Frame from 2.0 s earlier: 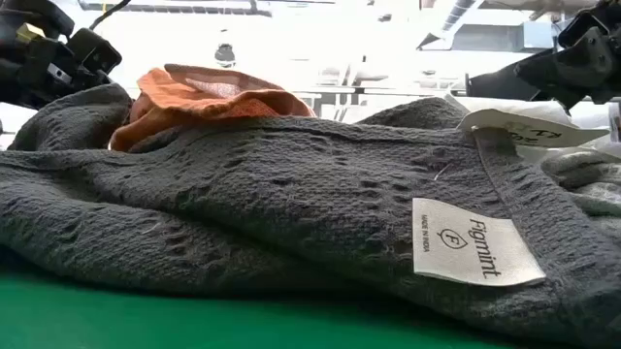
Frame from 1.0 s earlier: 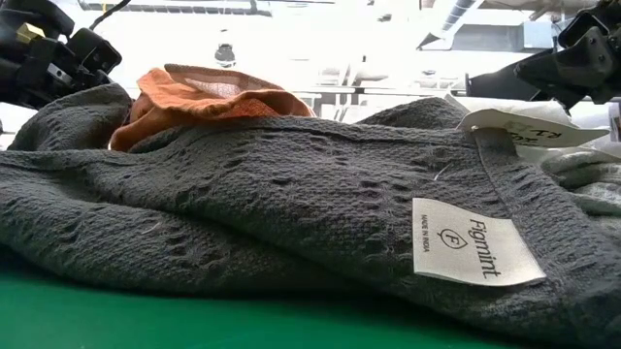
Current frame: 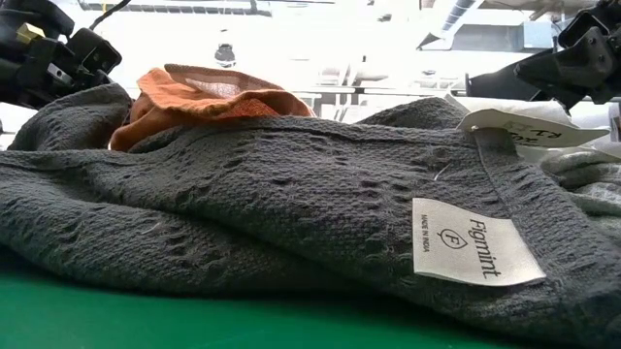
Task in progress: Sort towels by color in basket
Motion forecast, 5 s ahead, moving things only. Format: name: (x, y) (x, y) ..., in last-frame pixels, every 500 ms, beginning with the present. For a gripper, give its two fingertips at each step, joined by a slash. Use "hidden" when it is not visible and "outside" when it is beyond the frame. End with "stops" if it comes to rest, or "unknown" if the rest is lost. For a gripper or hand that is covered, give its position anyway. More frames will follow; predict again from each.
gray towel with white stripes: hidden hidden hidden hidden hidden hidden hidden hidden (380, 122) (410, 73) (431, 39)
robot's left gripper: (162, 117)/(162, 117) (167, 105)/(166, 104) outside outside (178, 31)/(177, 30) (193, 26)/(194, 21) outside outside outside (245, 16)/(253, 2) (257, 11)/outside
robot's right gripper: (514, 75)/(512, 77) (514, 75)/(512, 77) (506, 21)/(504, 24) outside (437, 1)/(437, 3) (383, 63)/(387, 70) (357, 130)/(364, 138) (361, 187)/(362, 187) (356, 80)/(356, 80) outside outside

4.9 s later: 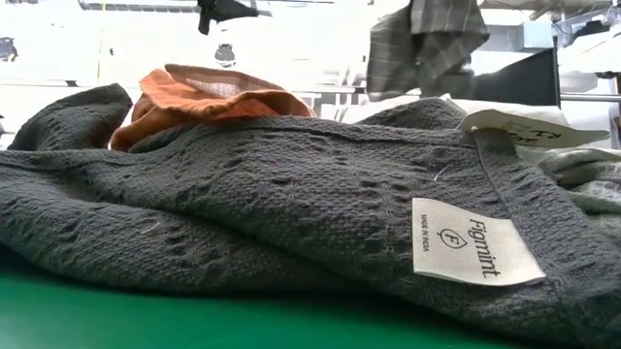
gray towel with white stripes: (427, 34) (448, 58) (469, 82) (487, 104) (505, 126) hidden hidden hidden hidden hidden hidden
robot's left gripper: (257, 13)/outside (256, 12)/outside (256, 12)/outside (271, 24)/(276, 6) (272, 15)/outside (274, 14)/outside (272, 23)/(277, 4) (273, 19)/outside (273, 16)/outside stops
robot's right gripper: outside outside outside (464, 36)/(465, 36) (489, 105)/(489, 105) (488, 145)/(488, 145) (485, 189)/(487, 189) (477, 136)/(482, 138) (424, 141)/(428, 139) (435, 161)/(435, 160) (461, 115)/(461, 115)

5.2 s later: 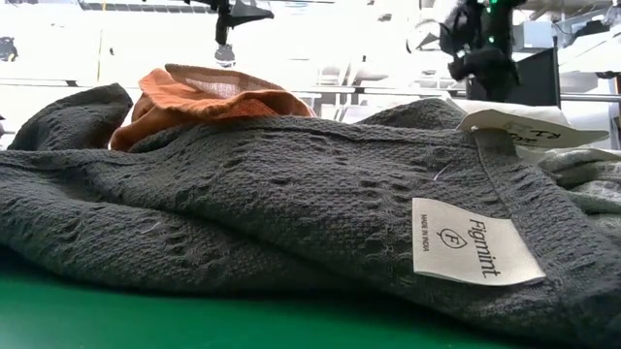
robot's right gripper: (495, 117)/(496, 117) (493, 187)/(493, 187) (509, 166)/(510, 170) (484, 184)/(478, 179) (501, 198)/(497, 195) (482, 144)/(483, 139) (421, 121)/(422, 125) (413, 196)/(416, 194) (413, 198)/(413, 198) (418, 4)/(419, 5) outside

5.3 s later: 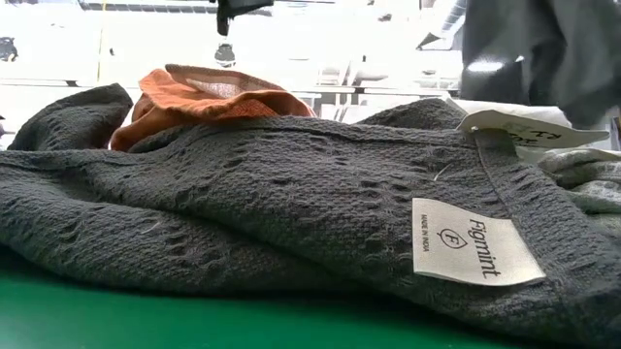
plain gray towel: (543, 44) (513, 62) (488, 78) hidden hidden hidden hidden hidden hidden hidden hidden
robot's left gripper: (271, 1)/outside outside outside outside outside (271, 3)/outside (270, 7)/outside stops
robot's right gripper: outside outside outside (450, 37)/(451, 38) (507, 88)/(508, 88) (494, 156)/(494, 156) (495, 184)/(497, 185) (494, 147)/(503, 154) (469, 147)/(469, 148) (493, 183)/(493, 184) (464, 125)/(467, 126)

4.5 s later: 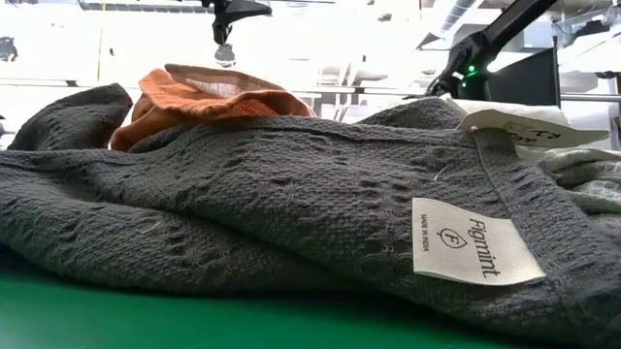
robot's right gripper: (493, 183)/(493, 184) (464, 125)/(467, 126) (426, 161)/(426, 154) (432, 159)/(432, 159) (474, 109)/(475, 109) (485, 164)/(485, 164) (488, 132)/(495, 135) (498, 130)/(494, 126) (504, 132)/(499, 127) (501, 103)/(508, 100) (544, 127)/(537, 123)

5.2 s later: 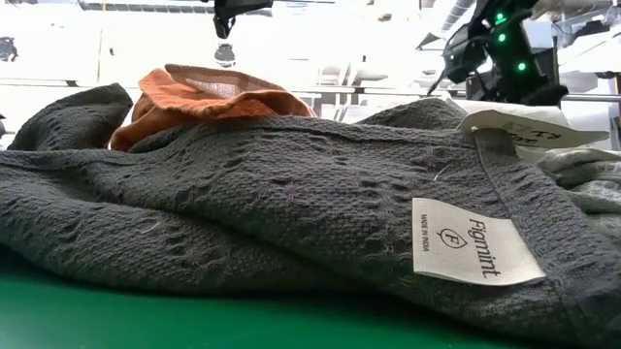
robot's right gripper: (552, 133)/(542, 128) (533, 138)/(533, 138) (490, 115)/(488, 114) (518, 142)/(505, 135) (521, 149)/(521, 149) (480, 115)/(480, 115) (467, 97)/(468, 97) (498, 138)/(499, 138) (487, 179)/(488, 179) (491, 161)/(495, 165) (456, 116)/(465, 120)

